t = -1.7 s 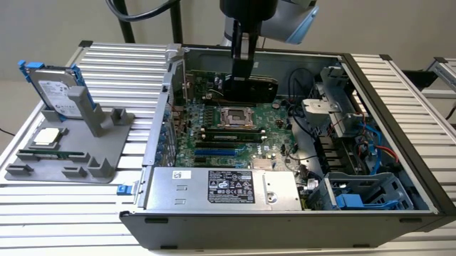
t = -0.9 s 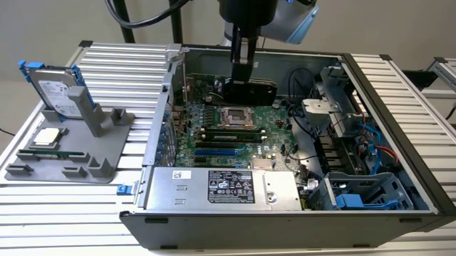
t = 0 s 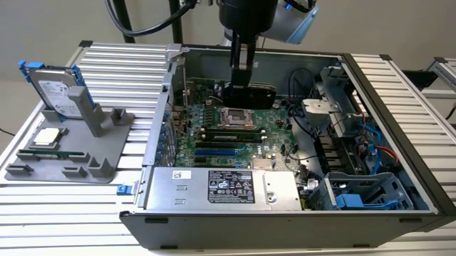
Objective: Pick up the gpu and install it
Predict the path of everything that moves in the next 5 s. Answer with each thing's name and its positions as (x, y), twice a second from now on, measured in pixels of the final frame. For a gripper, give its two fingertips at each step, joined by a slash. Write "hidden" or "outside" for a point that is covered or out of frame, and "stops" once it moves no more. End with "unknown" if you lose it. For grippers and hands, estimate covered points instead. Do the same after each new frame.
graphics card with black cooler: (229, 94) (229, 95) (229, 96) (229, 97) (229, 98) (229, 99) (229, 99) (228, 100) stops
gripper: (237, 92)/(237, 92) (237, 92)/(237, 92) (236, 94)/(236, 94) (236, 96)/(236, 96) (236, 96)/(236, 96) (236, 97)/(236, 97) (236, 97)/(236, 97) (236, 98)/(236, 98) stops

